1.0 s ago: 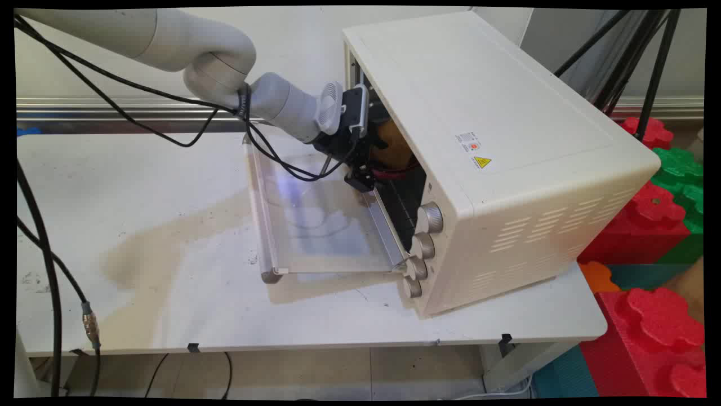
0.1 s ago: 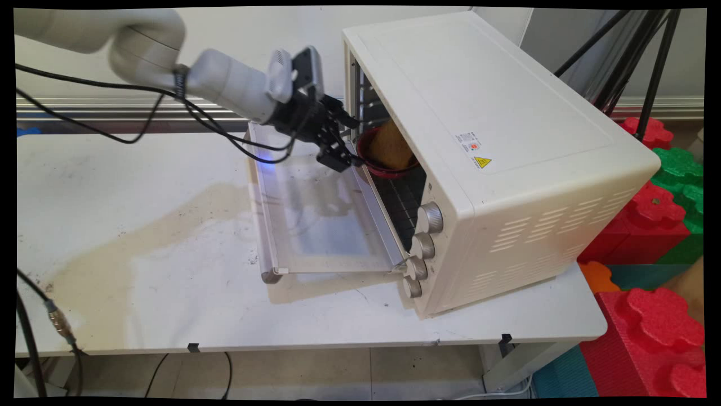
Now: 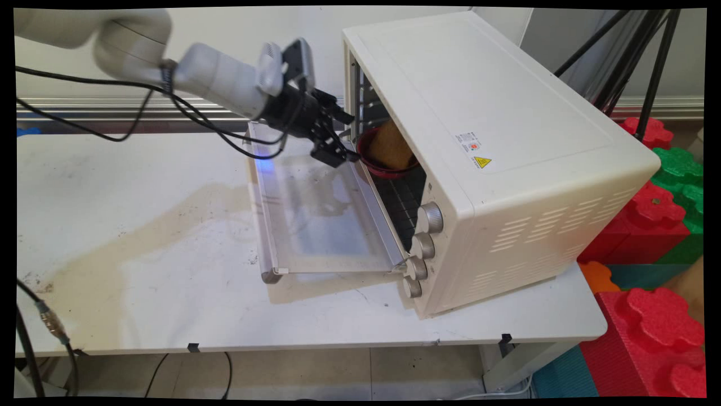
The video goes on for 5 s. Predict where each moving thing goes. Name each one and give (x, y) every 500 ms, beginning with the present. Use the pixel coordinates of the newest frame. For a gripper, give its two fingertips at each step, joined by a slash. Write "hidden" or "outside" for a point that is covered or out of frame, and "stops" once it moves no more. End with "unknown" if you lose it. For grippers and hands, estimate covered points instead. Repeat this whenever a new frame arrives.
glass oven door: (315, 200) (315, 200) (315, 200) (315, 200) (315, 200) (315, 200) (315, 200) (316, 199) (318, 198) (322, 194) (330, 182)
black robot gripper: (351, 120)/(358, 158) (324, 101)/(334, 137) (289, 90)/(300, 125) (248, 100)/(257, 133) (214, 127)/(219, 162) (205, 160)/(207, 198) (214, 184)/(216, 222) (228, 195)/(230, 227) (245, 203)/(247, 220) (262, 200)/(263, 207) (276, 177)/(277, 184)

